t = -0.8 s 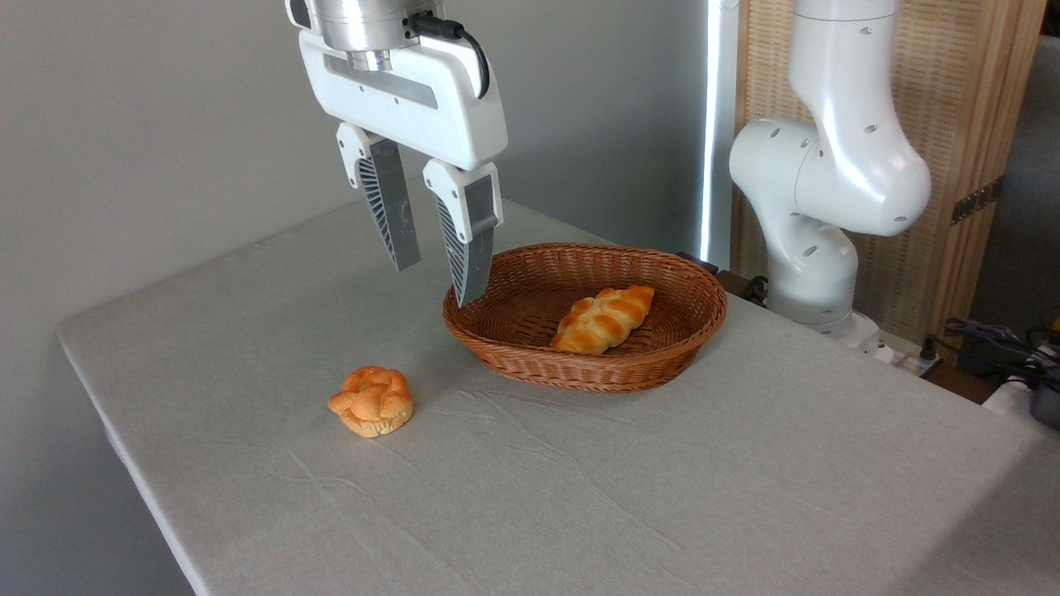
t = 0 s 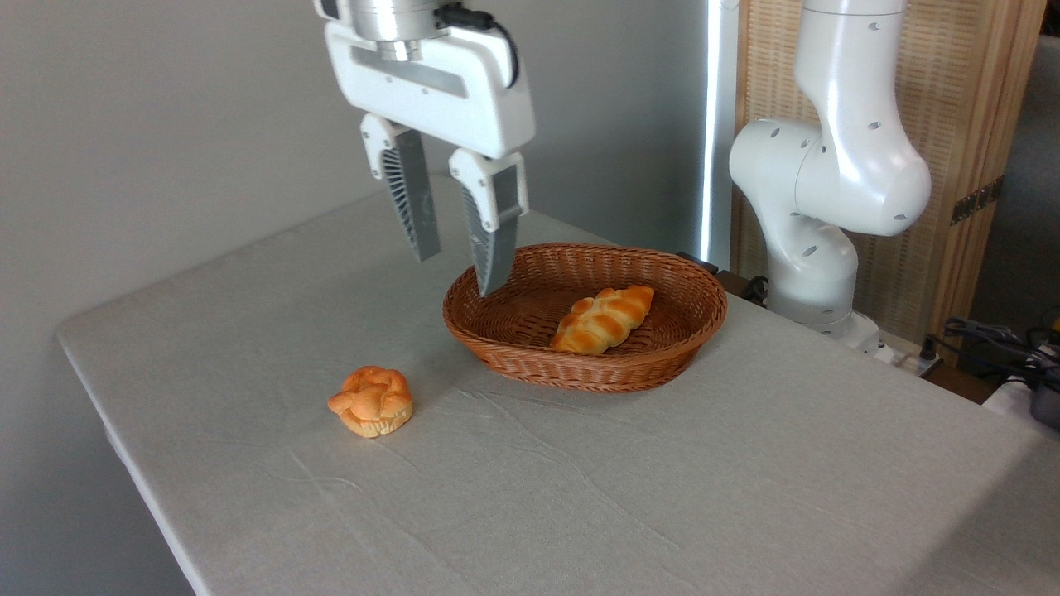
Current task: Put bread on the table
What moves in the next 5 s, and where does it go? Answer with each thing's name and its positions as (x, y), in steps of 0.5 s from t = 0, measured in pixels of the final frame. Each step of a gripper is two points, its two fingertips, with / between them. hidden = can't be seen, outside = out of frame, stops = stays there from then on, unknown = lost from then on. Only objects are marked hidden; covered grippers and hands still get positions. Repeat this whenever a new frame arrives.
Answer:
long braided bread loaf: (600, 321) (600, 321) (599, 321) (599, 321) (598, 321) (595, 321) (600, 323) (600, 321) (598, 313) (575, 270) (520, 372)
robot gripper: (429, 257)/(492, 293) (509, 270)/(566, 302) (573, 284)/(624, 312) (575, 296)/(624, 326) (576, 308)/(623, 339) (578, 310)/(624, 343) (585, 313)/(619, 341) (591, 315)/(609, 334) (588, 305)/(605, 320) (563, 258)/(580, 272) (510, 359)/(528, 375)

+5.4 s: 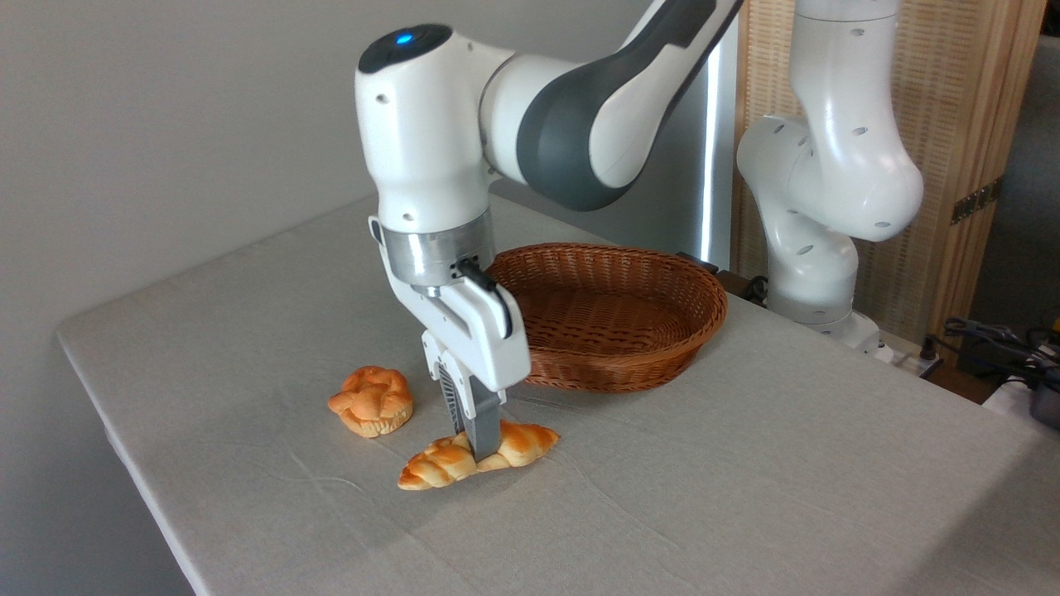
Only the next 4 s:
long braided bread loaf: (477, 454) (475, 472) (475, 487) (479, 490) stops
robot gripper: (467, 439)/(487, 457) (460, 435)/(489, 468) (450, 419)/(489, 463) (433, 352)/(483, 393) (416, 285)/(477, 323) (393, 245)/(454, 283) (376, 273)/(439, 310) (380, 277)/(442, 313) (385, 275)/(445, 310)

